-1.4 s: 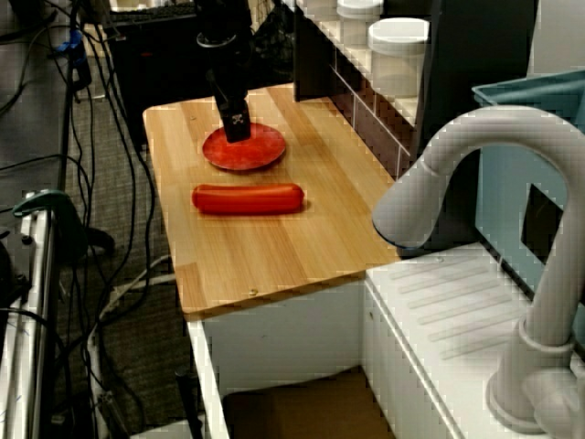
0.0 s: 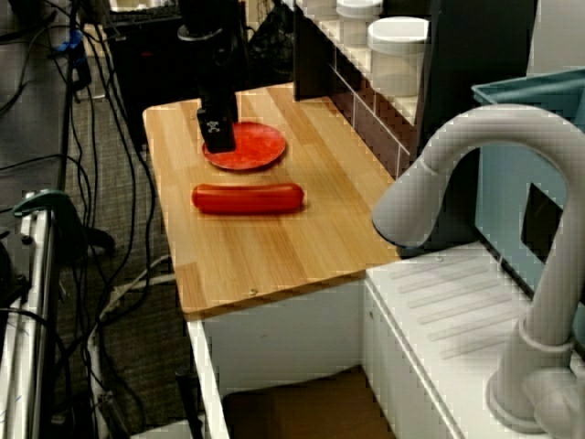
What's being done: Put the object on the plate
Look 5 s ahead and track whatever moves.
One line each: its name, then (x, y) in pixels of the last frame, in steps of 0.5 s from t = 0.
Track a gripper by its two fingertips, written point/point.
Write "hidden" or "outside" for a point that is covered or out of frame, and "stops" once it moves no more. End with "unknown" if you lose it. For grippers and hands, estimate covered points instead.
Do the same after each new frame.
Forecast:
red toy sausage: (248, 198) (248, 198) (248, 198) (245, 194) (243, 189) (229, 134) (218, 84) (228, 83) (244, 119) (244, 139) (236, 144)
black robot gripper: (221, 152)/(225, 124) (234, 180)/(244, 143) (248, 208)/(262, 162) (240, 209)/(251, 174) (232, 209)/(239, 187) (221, 153)/(224, 132) (213, 102)/(214, 84) (225, 102)/(224, 85) (242, 138)/(240, 120) (238, 157)/(237, 139) (227, 158)/(226, 138)

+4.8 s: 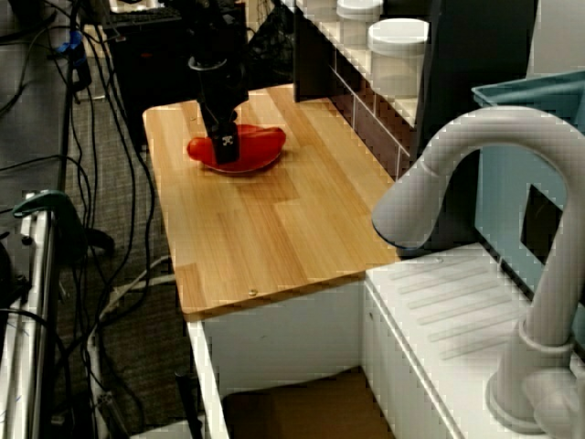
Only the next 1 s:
black robot gripper: (228, 162)/(228, 144) (227, 153)/(225, 130) (227, 145)/(223, 122)

